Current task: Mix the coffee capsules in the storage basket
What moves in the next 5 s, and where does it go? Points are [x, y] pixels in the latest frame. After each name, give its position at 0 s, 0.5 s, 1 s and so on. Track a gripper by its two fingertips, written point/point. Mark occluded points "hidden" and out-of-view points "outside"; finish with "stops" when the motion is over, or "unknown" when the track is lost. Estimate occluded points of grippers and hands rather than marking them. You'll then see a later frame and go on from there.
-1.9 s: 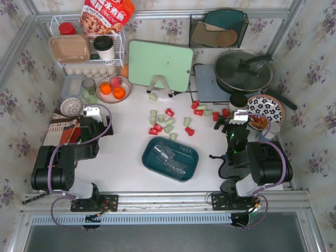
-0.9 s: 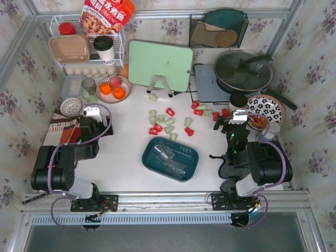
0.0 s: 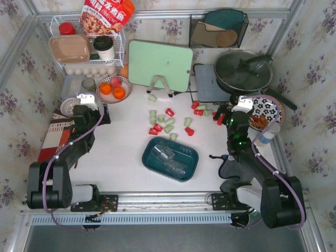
clear faceted glass: [163, 153] [163, 153] [163, 153] [163, 153] [164, 153] [166, 150] [172, 141] [178, 137] [178, 138] [178, 141] [177, 142]
robot's left gripper: [91, 114]/[108, 113] [83, 121]/[100, 111] [83, 139]/[101, 130] [88, 145]/[106, 139] [90, 146]/[107, 140] [92, 146]/[108, 140] [110, 138]/[120, 139] [140, 132]/[150, 137] [162, 126]/[172, 135] [176, 132]/[183, 140] [181, 141]/[181, 141]
robot's right gripper: [219, 107]/[237, 111] [198, 114]/[218, 113] [173, 133]/[190, 125] [157, 153]/[169, 142] [159, 162]/[169, 152] [161, 160]/[170, 150] [165, 146]/[176, 136] [173, 146]/[184, 135] [171, 147]/[182, 136] stops

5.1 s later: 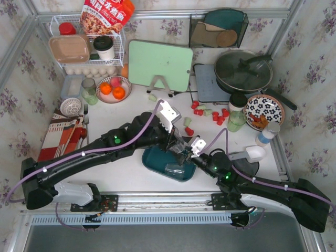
clear faceted glass: [177, 142] [138, 125] [106, 113] [98, 112] [98, 111] [98, 110] hidden [97, 110] stops
robot's left gripper: [179, 139]/[179, 139] [140, 119]/[140, 119] [109, 107]/[109, 107] [104, 105]/[104, 105] [99, 104]/[105, 103] [95, 100]/[107, 97] [109, 119]/[122, 119] [104, 140]/[118, 141] [105, 143]/[119, 146] [106, 144]/[120, 148] [107, 145]/[120, 149]
robot's right gripper: [169, 149]/[179, 136] [171, 144]/[184, 132] [171, 141]/[185, 131] [170, 142]/[184, 132] [169, 143]/[183, 132] [169, 142]/[182, 132] [175, 138]/[189, 132] [180, 146]/[191, 145] [174, 156]/[184, 157] [170, 163]/[181, 164] [173, 164]/[185, 166]

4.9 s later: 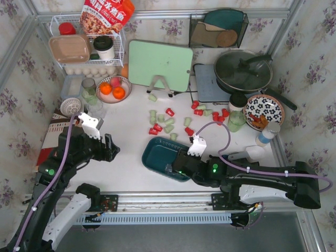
clear drinking glass: [175, 170] [175, 170] [172, 168] [169, 167] [167, 166] [163, 163] hidden [215, 108] [248, 103] [243, 110] [239, 115]
robot's right gripper: [172, 164]/[183, 165] [173, 168]/[184, 170] [166, 170]/[177, 172] [165, 165]/[173, 167] [162, 158]/[170, 158] [155, 156]/[158, 155] [160, 143]/[160, 143] [205, 104]/[205, 104] [242, 96]/[242, 96] [236, 105]/[236, 105] [233, 109]/[233, 109]

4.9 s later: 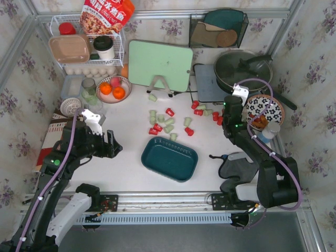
clear drinking glass: [239, 115] [238, 117] hidden hidden [235, 122] stops
teal storage basket: [170, 159] [170, 159] [170, 159] [170, 159] [170, 159] [170, 159] [170, 159] [170, 159] [166, 156] [146, 140] [126, 124]
robot's left gripper: [110, 145]/[122, 147] [110, 145]/[122, 147] [110, 145]/[123, 147] [110, 145]/[122, 147] [109, 144]/[122, 145] [116, 146]/[128, 148] [135, 145]/[146, 149] [142, 150]/[148, 152] [146, 148]/[146, 148] [108, 132]/[108, 132] [99, 129]/[99, 129]
robot's right gripper: [233, 108]/[233, 108] [233, 111]/[233, 111] [230, 110]/[237, 112] [230, 99]/[244, 103] [218, 105]/[233, 107] [206, 119]/[220, 119] stops

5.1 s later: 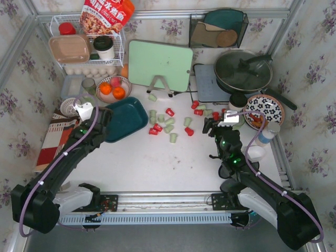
teal storage basket: [121, 120] [119, 128] [119, 130] [118, 130] [119, 122] [123, 118] [129, 118] stops
robot's left gripper: [99, 133]/[99, 132] [100, 148]/[107, 141] [109, 137]/[123, 135] [120, 136]/[131, 137] [133, 126]/[133, 126] [140, 118]/[140, 118] [146, 118]/[146, 118] [140, 122]/[148, 121] [137, 117]/[150, 118] [124, 126]/[137, 129] [116, 132]/[129, 134]
robot's right gripper: [206, 117]/[219, 117] [204, 118]/[218, 118] [203, 118]/[217, 118] [202, 119]/[216, 118] [201, 119]/[214, 118] [200, 119]/[213, 117] [197, 120]/[211, 118] [192, 122]/[205, 120] [176, 129]/[188, 128] [171, 135]/[182, 134] [170, 136]/[182, 135]

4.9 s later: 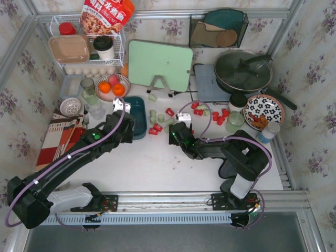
robot's left gripper: [117, 131]/[130, 134] [113, 136]/[126, 137] [111, 139]/[124, 140] [109, 141]/[121, 141] [107, 141]/[120, 141] [106, 142]/[119, 141] stops
robot's right gripper: [170, 136]/[182, 135] [170, 138]/[182, 137] [171, 140]/[181, 138] [170, 142]/[181, 139] [171, 143]/[180, 140] [138, 124]/[146, 119] [129, 127]/[140, 121] [138, 125]/[150, 118] [156, 127]/[169, 122] [161, 131]/[174, 127] [164, 129]/[175, 126]

